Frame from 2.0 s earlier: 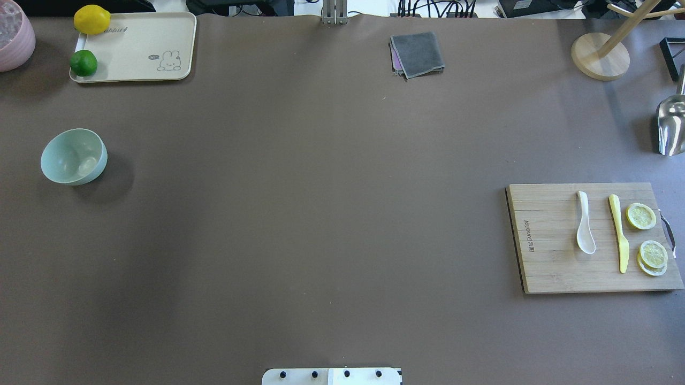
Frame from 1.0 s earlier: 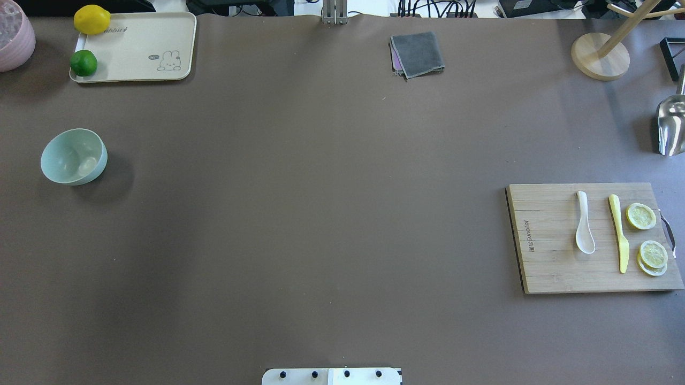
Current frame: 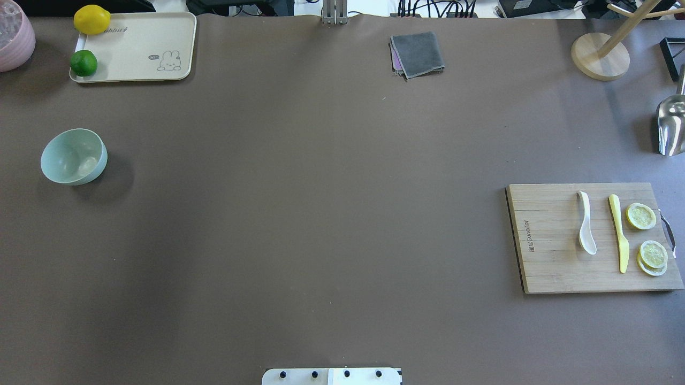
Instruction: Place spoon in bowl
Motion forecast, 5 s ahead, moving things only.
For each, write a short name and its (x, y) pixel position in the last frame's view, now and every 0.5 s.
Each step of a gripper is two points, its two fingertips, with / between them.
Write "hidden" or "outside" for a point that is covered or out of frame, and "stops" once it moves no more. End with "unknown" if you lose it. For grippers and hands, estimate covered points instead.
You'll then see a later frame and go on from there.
pale green bowl: (74, 156) (74, 156) (74, 156) (74, 156) (74, 156) (74, 156) (74, 156) (74, 156) (76, 155) (87, 152) (121, 144)
robot's left gripper: outside outside outside outside outside/(27, 149) outside/(34, 150) (14, 151)/(52, 153) (27, 153)/(55, 155) (43, 154)/(49, 155) (55, 153)/(57, 153) (94, 146)/(95, 146)
robot's right gripper: outside outside outside outside outside outside outside outside outside outside (665, 182)/outside

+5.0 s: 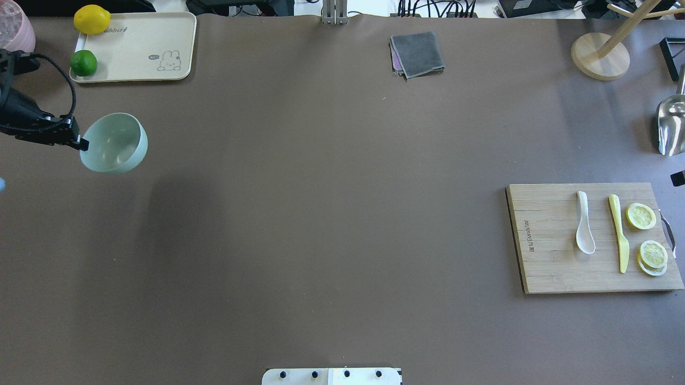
pale green bowl: (113, 143) (209, 150) (295, 161) (325, 178) (338, 186) stops
white soup spoon: (585, 226) (585, 226) (585, 226) (585, 226) (585, 226) (585, 226) (586, 227) (584, 226) (542, 214) (477, 196) (402, 176)
robot's left gripper: (89, 146)/(90, 146) (189, 149)/(190, 149) (265, 169)/(266, 169) (300, 189)/(302, 189) (311, 194)/(312, 194) (311, 193)/(312, 192) (307, 192)/(321, 189) (296, 190)/(327, 183) (249, 173)/(285, 168) (151, 157)/(193, 158) (94, 145)/(135, 149)
robot's right gripper: (670, 183)/outside (605, 185)/(647, 186) (577, 202)/(618, 202) (576, 210)/(616, 210) (568, 205)/(605, 207) (564, 202)/(595, 206) (570, 206)/(594, 209) (577, 209)/(585, 210) (552, 197)/(560, 198) (473, 174)/(480, 175) (401, 153)/(408, 156)

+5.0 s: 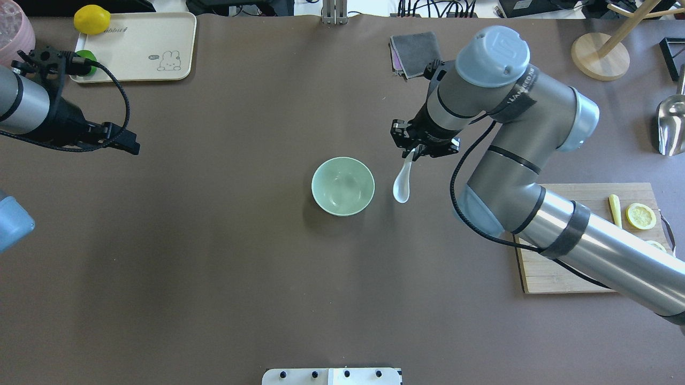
white soup spoon: (405, 178) (371, 159) (358, 162) (348, 168) (345, 179) stops
robot's left gripper: (96, 145)/(137, 149) (89, 145)/(130, 150) (99, 141)/(139, 146) (106, 140)/(145, 144) (104, 140)/(144, 143) (42, 119)/(84, 127) outside outside stops
robot's right gripper: (405, 155)/(413, 158) (371, 136)/(378, 138) (356, 141)/(363, 144) (351, 143)/(358, 145) (337, 137)/(368, 149) (416, 128)/(458, 136) (559, 144)/(603, 141) (681, 160)/outside outside outside outside

